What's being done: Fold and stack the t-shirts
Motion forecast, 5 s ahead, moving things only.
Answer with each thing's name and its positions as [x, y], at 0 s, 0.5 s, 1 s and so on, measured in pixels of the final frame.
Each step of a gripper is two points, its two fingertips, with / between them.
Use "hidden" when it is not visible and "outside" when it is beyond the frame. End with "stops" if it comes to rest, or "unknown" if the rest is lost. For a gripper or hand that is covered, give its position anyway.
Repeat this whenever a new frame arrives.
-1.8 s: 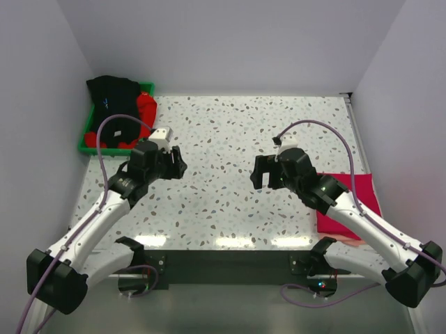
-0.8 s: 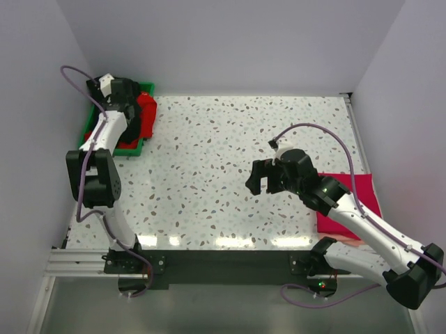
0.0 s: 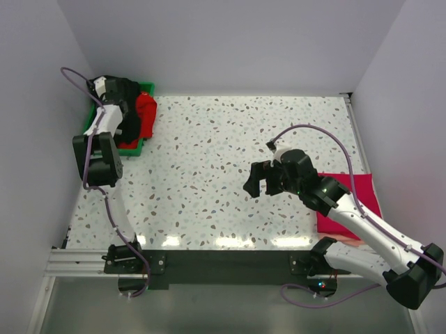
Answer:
black t-shirt: [116, 109] [113, 101] [128, 92] [171, 101] [213, 125] [226, 140] [226, 147] [226, 147] [228, 146] [233, 146] [237, 145]
robot's left gripper: [116, 117]/[118, 116] [115, 100]/[115, 100] [116, 41]/[116, 41] [164, 34]/[164, 34] [255, 97]/[255, 97] [267, 94]/[276, 94] [187, 135]/[197, 130] [164, 163]/[174, 156] [161, 168]/[170, 161] [168, 161]/[168, 161] [152, 133]/[152, 133]
robot's right gripper: [244, 186]/[265, 180] [244, 187]/[264, 181] [244, 187]/[264, 181] [245, 185]/[267, 180] [250, 180]/[273, 176] [254, 170]/[277, 169] [272, 147]/[292, 152] [273, 147]/[289, 153] [273, 144]/[282, 147] [280, 142]/[280, 142] [307, 126]/[307, 126]

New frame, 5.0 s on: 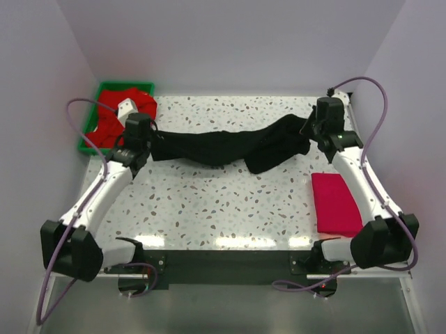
black t-shirt: [237, 145] [243, 155] [243, 160] [240, 163] stops
robot's left gripper: [154, 134]/[154, 134] [131, 123]/[131, 123] [157, 121]/[158, 120] [150, 144]/[157, 139] [148, 149]/[154, 144] [146, 149]/[154, 143] [149, 150]/[152, 147] [152, 149]/[152, 149] [152, 138]/[152, 138] [154, 140]/[154, 140] [155, 140]/[155, 140]
robot's right gripper: [306, 126]/[306, 126] [334, 120]/[334, 120] [298, 111]/[302, 113] [291, 132]/[303, 138] [288, 145]/[299, 151] [288, 145]/[299, 151] [288, 146]/[299, 152] [289, 147]/[300, 153] [287, 155]/[295, 159] [287, 151]/[293, 155] [290, 151]/[297, 155]

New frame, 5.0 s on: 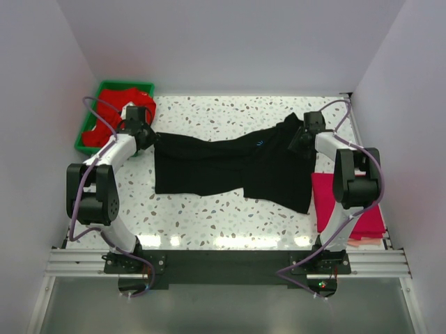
black t-shirt: [241, 164] [241, 164] [241, 164] [241, 160] [243, 159] [237, 147] [237, 81] [234, 91] [232, 129] [233, 132] [233, 135]
robot's left gripper: [155, 140]/[155, 140] [155, 141]/[155, 141] [155, 141]/[155, 141] [145, 124]/[145, 124] [119, 108]/[119, 108] [136, 69]/[136, 69] [123, 14]/[123, 14] [128, 74]/[128, 74] [145, 161]/[145, 161] [143, 170]/[143, 170] [145, 146]/[145, 146]
robot's right gripper: [290, 151]/[297, 155] [292, 153]/[296, 155] [292, 148]/[292, 148] [319, 117]/[319, 117] [354, 110]/[354, 110] [330, 77]/[330, 77] [330, 14]/[330, 14] [313, 87]/[313, 87] [301, 164]/[301, 164] [305, 170]/[306, 170] [305, 150]/[305, 150]

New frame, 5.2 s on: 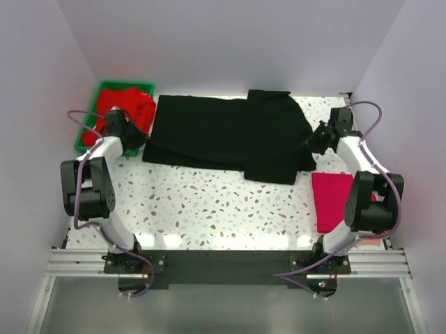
robot's left gripper: [149, 138]/[149, 138] [151, 135]/[151, 135] [151, 133]/[151, 133] [150, 135]/[155, 129] [146, 137]/[154, 129] [148, 140]/[156, 131] [149, 139]/[156, 131] [153, 144]/[160, 136] [157, 144]/[164, 136] stops
robot's right gripper: [303, 145]/[303, 146] [302, 144]/[302, 144] [303, 141]/[303, 142] [298, 132]/[304, 139] [296, 146]/[307, 155] [288, 173]/[297, 180] [288, 170]/[288, 170] [279, 127]/[279, 127] [280, 115]/[280, 115] [280, 109]/[280, 109] [284, 108]/[289, 117]

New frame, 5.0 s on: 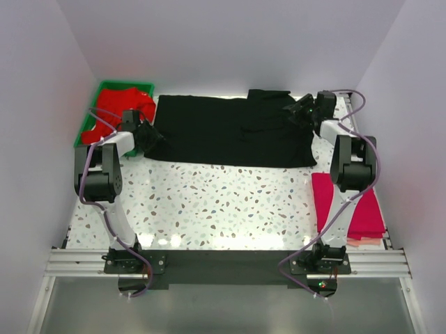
robot's left gripper: [157, 146]/[164, 138] [157, 146]/[164, 139] [157, 146]/[164, 139] [157, 146]/[164, 139] [157, 146]/[164, 139] [156, 147]/[164, 138] [152, 150]/[159, 142] [146, 165]/[153, 156] [146, 165]/[152, 156] [147, 159]/[152, 152] [150, 152]/[150, 152]
robot's right gripper: [284, 108]/[289, 117] [258, 126]/[265, 132] [256, 123]/[263, 130] [254, 119]/[259, 127] [252, 112]/[256, 119] [250, 93]/[254, 100] [261, 104]/[267, 111] [282, 154]/[290, 161] [299, 161]/[307, 169] [304, 158]/[310, 165] [308, 152]/[308, 152]

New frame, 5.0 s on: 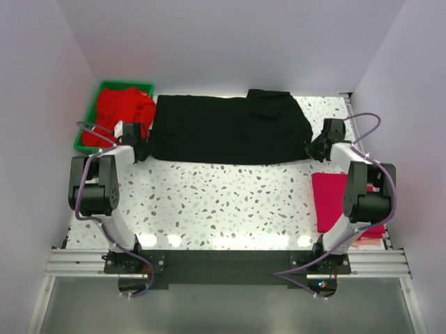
black t-shirt: [232, 129] [234, 128] [236, 150] [237, 167] [237, 167] [237, 167] [237, 167] [237, 167] [237, 166] [236, 164] [233, 151]
robot's left gripper: [151, 151]/[151, 151] [145, 146]/[145, 146] [142, 177]/[142, 177] [140, 186]/[148, 176] [152, 134]/[160, 127] [160, 124]/[166, 120] [158, 127]/[164, 124] [161, 125]/[161, 125] [161, 124]/[161, 124] [160, 123]/[160, 123] [159, 107]/[159, 107]
robot's right gripper: [308, 153]/[308, 153] [323, 141]/[323, 141] [326, 167]/[326, 167] [319, 167]/[330, 175] [295, 127]/[306, 134] [291, 105]/[301, 111] [289, 107]/[299, 112] [288, 111]/[299, 116] [290, 116]/[298, 120] [292, 118]/[292, 118] [289, 100]/[289, 100]

